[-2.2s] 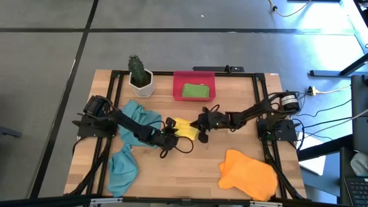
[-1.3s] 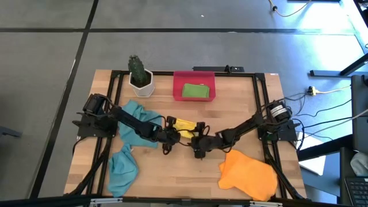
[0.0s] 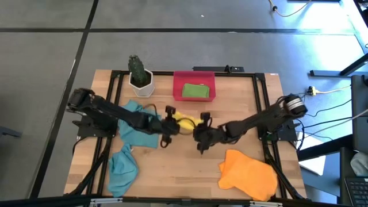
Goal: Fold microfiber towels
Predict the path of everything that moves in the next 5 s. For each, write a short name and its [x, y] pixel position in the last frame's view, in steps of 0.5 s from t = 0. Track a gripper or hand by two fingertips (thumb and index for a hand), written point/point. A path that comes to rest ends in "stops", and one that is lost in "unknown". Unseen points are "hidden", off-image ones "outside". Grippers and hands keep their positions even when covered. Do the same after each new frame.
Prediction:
yellow towel: [187, 122] [193, 92] [195, 81] [194, 79] [194, 83] [195, 87] [196, 89] stops
hand on the left: outside outside [155, 204]/[150, 199] [166, 198]/[161, 194] [168, 199]/[162, 196] [168, 202]/[156, 199] outside outside outside outside outside
robot's left gripper: [180, 122]/[180, 122] [186, 93]/[186, 93] [190, 83]/[190, 83] [189, 81]/[189, 81] [189, 87]/[189, 88] [190, 89]/[189, 93] [189, 88]/[188, 92] [184, 90]/[184, 94] [173, 111]/[173, 115] [171, 113]/[170, 118] [170, 110]/[170, 115]
robot's right gripper: [192, 127]/[192, 127] [199, 95]/[199, 94] [204, 83]/[204, 82] [204, 81]/[204, 81] [204, 88]/[204, 86] [207, 95]/[208, 89] [204, 96]/[206, 88] [207, 100]/[208, 93] [211, 117]/[210, 111] stops

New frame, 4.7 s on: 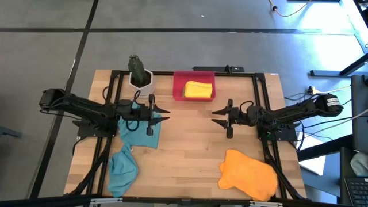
teal towel: [139, 125] [139, 125] [139, 125] [139, 125] [139, 125] [139, 125] [139, 125] [142, 125] [155, 125] [159, 123] [161, 122]
robot's left gripper: [170, 113]/[170, 117] [170, 110]/[170, 114] [171, 121]/[170, 125] [168, 118]/[168, 122] [153, 120]/[152, 126] [151, 121]/[148, 127] [150, 120]/[148, 123] [161, 114]/[161, 114] [173, 106]/[173, 106] stops
robot's right gripper: [211, 120]/[211, 113] [207, 121]/[207, 114] [198, 125]/[198, 118] [197, 125]/[198, 118] [197, 125]/[198, 118] [197, 125]/[198, 118] [197, 125]/[198, 118] [197, 120]/[198, 113] [193, 119]/[194, 113] [184, 121]/[186, 116] [186, 127]/[187, 122]

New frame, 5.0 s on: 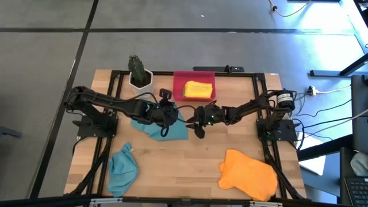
teal towel: [161, 122] [162, 121] [164, 120] [166, 119] [171, 115] [188, 103] [193, 91] [189, 96] [186, 118] [184, 134] [184, 141]
robot's left gripper: [174, 103]/[174, 103] [175, 98]/[175, 98] [176, 97]/[176, 97] [174, 97]/[174, 97] [172, 96]/[172, 96] [172, 85]/[172, 85] [166, 68]/[166, 68] [161, 78]/[161, 78] [158, 116]/[158, 116] [155, 157]/[155, 157] [156, 161]/[156, 161]
robot's right gripper: [186, 127]/[187, 122] [186, 126]/[187, 121] [185, 128]/[185, 124] [188, 129]/[188, 126] [191, 121]/[191, 121] [212, 99]/[212, 99] [222, 80]/[222, 80] [219, 94]/[219, 94] [212, 128]/[213, 128] [209, 171]/[209, 171] [204, 168]/[204, 168]

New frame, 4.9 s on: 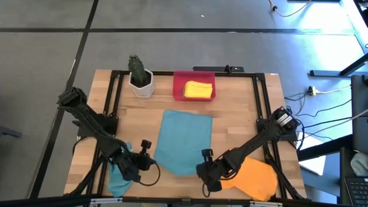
teal towel: [183, 142] [185, 139] [186, 132] stops
robot's left gripper: [155, 162]/[155, 162] [161, 149]/[161, 149] [167, 125]/[167, 125] [165, 115]/[165, 115] [167, 114]/[167, 115] [167, 109]/[168, 113] [182, 120]/[182, 124] [181, 120]/[181, 124] [183, 116]/[183, 120] stops
robot's right gripper: [203, 173]/[203, 172] [207, 162]/[207, 162] [210, 131]/[210, 131] [209, 123]/[210, 123] [210, 123]/[211, 120] [209, 121]/[212, 117] [195, 121]/[197, 116] [196, 126]/[197, 121] [196, 128]/[197, 123] [196, 131]/[197, 126] [196, 135]/[196, 130]

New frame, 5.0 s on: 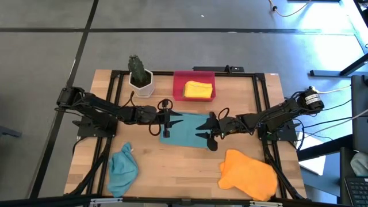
teal towel: [186, 129] [186, 129] [186, 129] [186, 129] [186, 129] [186, 129] [187, 129] [189, 127] [191, 124] stops
robot's left gripper: [183, 116]/[183, 120] [183, 116]/[183, 120] [183, 116]/[183, 120] [182, 116]/[183, 120] [181, 117]/[182, 121] [175, 111]/[176, 115] [173, 116]/[174, 120] [172, 127]/[172, 131] [179, 125]/[179, 129] [166, 112]/[167, 116] [169, 115]/[169, 119]
robot's right gripper: [196, 135]/[196, 130] [195, 135]/[196, 130] [195, 142]/[195, 137] [192, 153]/[192, 147] [194, 155]/[194, 150] [200, 154]/[200, 149] [203, 153]/[203, 147] [207, 145]/[208, 140] [213, 133]/[215, 128] [205, 136]/[207, 131] [182, 148]/[182, 142]

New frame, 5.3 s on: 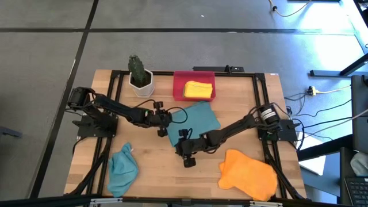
robot's left gripper: [169, 115]/[169, 119] [169, 115]/[170, 119] [169, 115]/[170, 119] [170, 115]/[171, 119] [171, 117]/[172, 120] [173, 123]/[173, 128] [177, 131]/[176, 135] [178, 129]/[177, 136] [172, 131]/[172, 139] [171, 130]/[171, 136] [173, 131]/[173, 131]
robot's right gripper: [176, 152]/[175, 147] [174, 153]/[173, 142] [176, 147]/[175, 140] [176, 146]/[175, 143] [176, 145]/[176, 145] [181, 141]/[181, 141] [193, 130]/[193, 130] stops

